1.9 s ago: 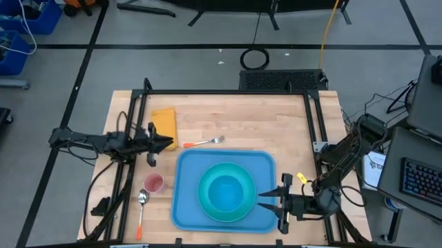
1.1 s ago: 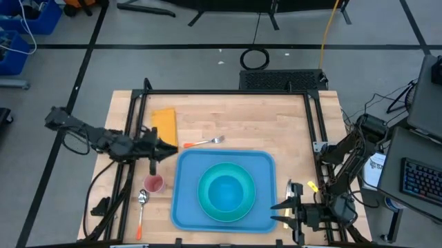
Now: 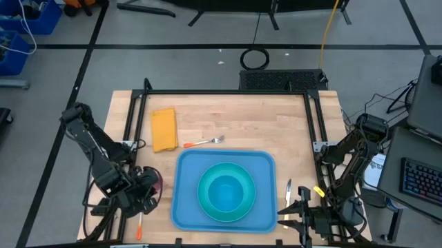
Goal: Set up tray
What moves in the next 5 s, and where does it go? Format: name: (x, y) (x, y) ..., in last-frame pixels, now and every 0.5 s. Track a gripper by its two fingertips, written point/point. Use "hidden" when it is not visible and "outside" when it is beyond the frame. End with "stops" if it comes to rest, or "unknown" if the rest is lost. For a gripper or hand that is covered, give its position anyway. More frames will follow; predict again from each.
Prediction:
pink cup: (154, 183) (154, 183) (154, 183) (154, 183) (155, 182) (167, 173) (191, 156) (222, 150) (246, 152) (255, 161) (256, 162)
robot's left gripper: (156, 189)/(157, 192) (157, 186)/(160, 191) (156, 184)/(161, 194) (156, 185)/(158, 191) (156, 187)/(156, 187) (165, 177)/(165, 177) (188, 160)/(188, 160) (218, 154)/(218, 154) (243, 154)/(243, 154) (254, 165)/(254, 165) (254, 165)/(254, 165)
robot's right gripper: (278, 222)/(278, 214) (278, 223)/(277, 215) (278, 223)/(277, 215) (277, 222)/(277, 215) (277, 222)/(277, 215) (277, 222)/(277, 215) (277, 222)/(277, 215) (278, 223)/(277, 215) (281, 225)/(280, 217) (302, 241)/(300, 233) (301, 240)/(300, 232)

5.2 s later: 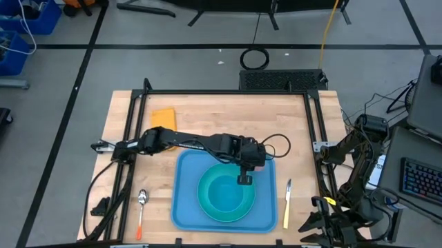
robot's left gripper: (254, 164)/(254, 164) (254, 166)/(254, 166) (255, 166)/(255, 166) (258, 165)/(258, 166) (257, 164)/(257, 166) (258, 165)/(257, 166) (258, 165)/(257, 168) (259, 166)/(259, 169) (259, 168)/(259, 171) (254, 154)/(254, 158) (218, 138)/(218, 142)

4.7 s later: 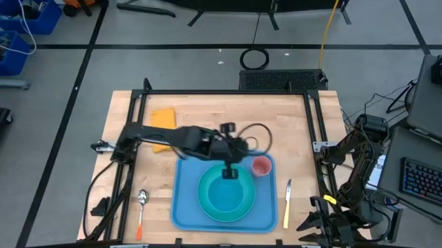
robot's left gripper: (242, 146)/(242, 151) (209, 140)/(210, 144) (194, 142)/(195, 146) (175, 141)/(176, 144) (166, 138)/(167, 139) (168, 141)/(169, 146) (166, 145)/(169, 153) (166, 143)/(169, 151) (168, 138)/(171, 146) (169, 138)/(171, 145) (171, 143)/(171, 143)
robot's right gripper: (299, 240)/(297, 232) (299, 240)/(297, 231) (297, 240)/(295, 231) (294, 237)/(292, 229) (292, 237)/(291, 229) (291, 234)/(289, 226) (290, 234)/(289, 226) (285, 230)/(284, 222) stops

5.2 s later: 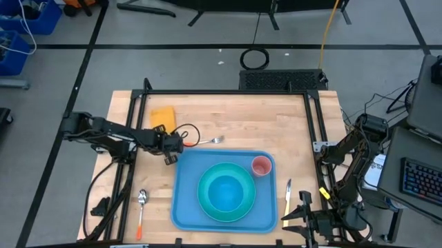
yellow folded napkin: (164, 128) (169, 136) (174, 144) (178, 153) (178, 165) (178, 171) (177, 176) (176, 180) (177, 187) stops
robot's left gripper: (171, 144)/(171, 144) (173, 144)/(173, 144) (178, 153)/(178, 153) (180, 165)/(180, 165) (181, 179)/(181, 179) (181, 191)/(181, 191) (181, 202)/(181, 202) (181, 201)/(181, 204) (184, 208)/(183, 211) (185, 204)/(184, 208) (184, 192)/(184, 192)

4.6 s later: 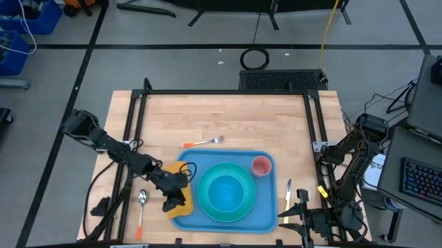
robot's left gripper: (185, 201)/(185, 205) (184, 192)/(184, 193) (181, 188)/(181, 188) (185, 188)/(185, 188) (186, 190)/(186, 190) (180, 184)/(180, 184) (184, 190)/(184, 190) (189, 189)/(189, 189) (190, 188)/(190, 188) (182, 182)/(182, 182) (183, 181)/(183, 181)

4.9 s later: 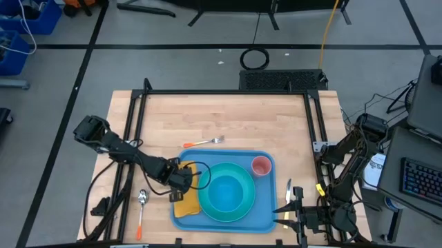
robot's left gripper: (182, 181)/(182, 181) (185, 179)/(185, 179) (188, 176)/(188, 176) (186, 175)/(186, 176) (189, 188)/(189, 188) (193, 197)/(193, 197) (190, 205)/(190, 205) (193, 200)/(193, 200) (193, 200)/(193, 201) (200, 201)/(200, 202) (198, 196)/(198, 198)
robot's right gripper: (273, 220)/(273, 213) (273, 220)/(273, 212) (273, 219)/(272, 212) (273, 219)/(272, 212) (272, 219)/(272, 211) (272, 219)/(272, 211) (272, 219)/(272, 211) (272, 219)/(272, 211) (272, 219)/(272, 211) (271, 218)/(271, 210) (261, 204)/(261, 197)

